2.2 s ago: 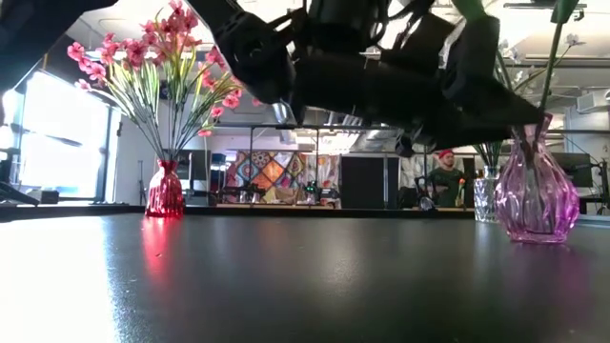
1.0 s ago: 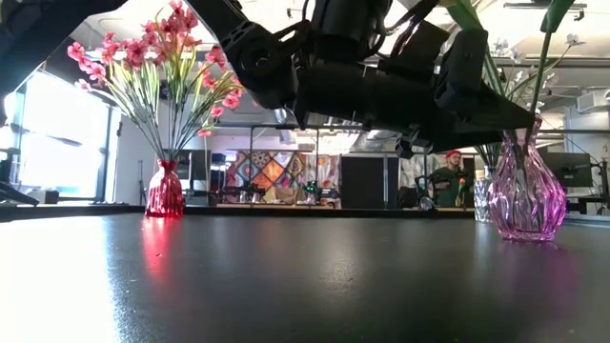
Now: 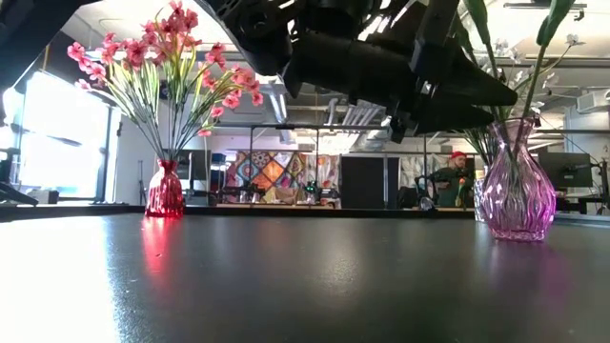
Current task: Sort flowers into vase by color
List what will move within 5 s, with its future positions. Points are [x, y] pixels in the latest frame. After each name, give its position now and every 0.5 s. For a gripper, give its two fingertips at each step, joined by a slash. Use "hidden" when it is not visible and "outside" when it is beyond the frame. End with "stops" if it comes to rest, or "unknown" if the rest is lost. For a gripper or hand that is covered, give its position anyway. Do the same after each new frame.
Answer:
purple ribbed glass vase: [518, 187] [518, 187] [517, 187] [517, 187] [517, 187] [554, 185] hidden hidden hidden hidden hidden
bunch of red tulips: [515, 38] [514, 38] [508, 38] [500, 38] [494, 38] [529, 27] [577, 8] hidden hidden hidden hidden
left gripper: [518, 98]/[495, 119] [522, 93]/[499, 116] [523, 92]/[499, 115] [523, 91]/[499, 115] [521, 91]/[497, 116] [519, 96]/[498, 122] [515, 102]/[494, 128] [514, 105]/[493, 131] [511, 110]/[489, 134] [507, 114]/[486, 138] [506, 116]/[484, 139]
right gripper: outside [575, 111]/[608, 105] [547, 127]/[576, 110] [500, 153]/[520, 119] [487, 153]/[496, 133] [515, 154]/[523, 135] outside outside outside outside outside

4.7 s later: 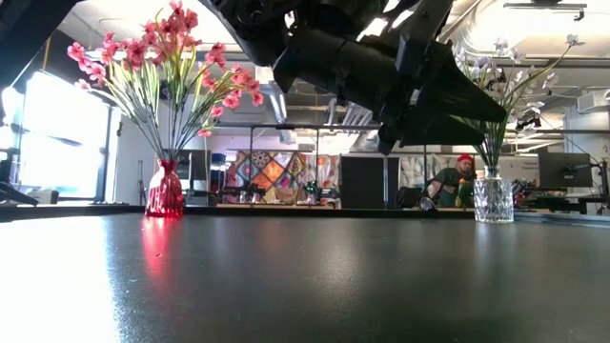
purple ribbed glass vase: hidden hidden hidden hidden hidden [606, 221] [606, 219] [606, 216] [585, 170] [558, 112] [531, 55]
bunch of red tulips: hidden hidden hidden [510, 119] [486, 174] [466, 217] [462, 216] [458, 215] hidden hidden hidden
left gripper: [506, 116]/[484, 139] [506, 116]/[484, 139] [512, 114]/[487, 138] [523, 101]/[497, 127] [499, 137]/[471, 161] [479, 167]/[450, 190] [476, 176]/[444, 198] [473, 184]/[439, 205] [470, 135]/[435, 155] [466, 71]/[433, 91] [462, 8]/[430, 27]
right gripper: outside outside outside outside outside [606, 198]/[605, 180] [584, 212]/[579, 198] [562, 227]/[553, 216] [531, 168]/[527, 164] [499, 91]/[500, 94] [466, 14]/[474, 25]

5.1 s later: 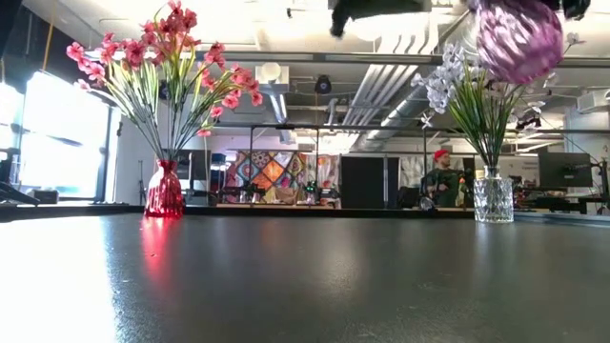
purple ribbed glass vase: [518, 37] [519, 2] hidden hidden hidden [481, 5] [471, 18] [458, 36] [451, 48] stops
left gripper: [457, 0]/[425, 8] outside outside outside outside [486, 0]/[459, 13] [482, 10]/[451, 28] [476, 23]/[440, 46] [469, 36]/[431, 59] [467, 40]/[428, 63] [468, 39]/[428, 64]
right gripper: [466, 0]/[473, 7] outside outside outside outside outside outside [453, 0]/[461, 0] [449, 0]/[461, 6] stops

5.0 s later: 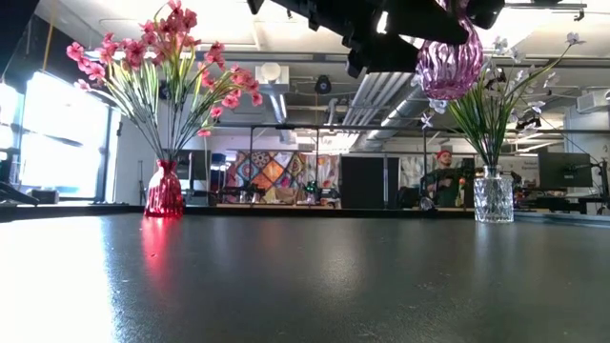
purple ribbed glass vase: [449, 52] [511, 84] hidden hidden hidden [602, 222] [600, 220] [588, 210] [576, 200] [554, 166] [516, 98]
bunch of red tulips: hidden [501, 5] hidden hidden [555, 49] [445, 216] [450, 214] [438, 205] [427, 195] [419, 158] [419, 80]
left gripper: [468, 39]/[428, 64] [436, 85]/[411, 111] [409, 134]/[384, 153] [416, 127]/[390, 149] [420, 125]/[392, 145] [426, 120]/[397, 140] [425, 122]/[394, 144] [427, 116]/[390, 149] [429, 110]/[386, 155] [439, 87]/[398, 141] [461, 39]/[435, 97]
right gripper: [445, 0]/[458, 10] [498, 36]/[508, 41] outside outside outside outside [596, 197]/[575, 191] [547, 189]/[536, 187] [498, 180]/[497, 183] [463, 144]/[470, 150] [450, 68]/[462, 74]

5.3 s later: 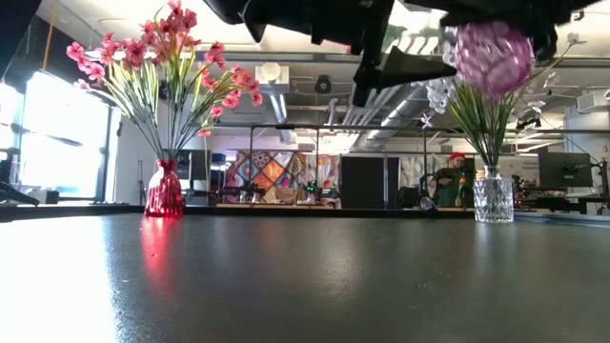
purple ribbed glass vase: [493, 57] hidden hidden hidden hidden hidden [481, 10] [473, 38] [466, 58] [464, 60] [464, 65]
left gripper: [474, 10]/[457, 71] [477, 6]/[457, 44] [480, 2]/[457, 16] [480, 0]/[456, 0] [478, 0]/[453, 0] [484, 0]/[459, 0] [492, 4]/[463, 18] [482, 27]/[450, 56] [474, 56]/[442, 73] [471, 60]/[440, 75] [468, 63]/[438, 78]
right gripper: [441, 22]/[457, 29] outside outside outside outside outside outside [473, 0]/[482, 5] [464, 1]/[465, 16] [459, 6]/[458, 21] [471, 13]/[474, 27]

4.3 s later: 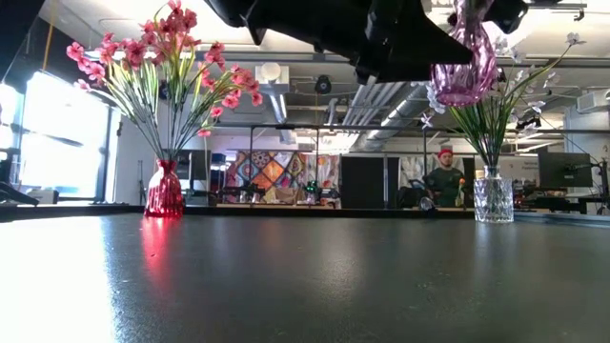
purple ribbed glass vase: [464, 58] [464, 63] [466, 74] [499, 106] [545, 134] hidden hidden hidden hidden hidden hidden
bunch of red tulips: hidden hidden hidden [493, 11] [531, 16] [562, 10] hidden hidden hidden hidden hidden
left gripper: [473, 58]/[440, 73] [469, 62]/[439, 76] [463, 69]/[436, 87] [454, 77]/[430, 102] [437, 89]/[411, 113] [414, 111]/[389, 127] [409, 115]/[385, 131] [404, 120]/[380, 136] [404, 120]/[380, 136] [409, 110]/[384, 129] [383, 140]/[357, 156]
right gripper: [455, 3]/[452, 19] [467, 10]/[468, 24] [479, 30]/[484, 34] [509, 66]/[511, 55] [569, 116]/[565, 101] [608, 162]/[608, 146] outside outside outside outside outside

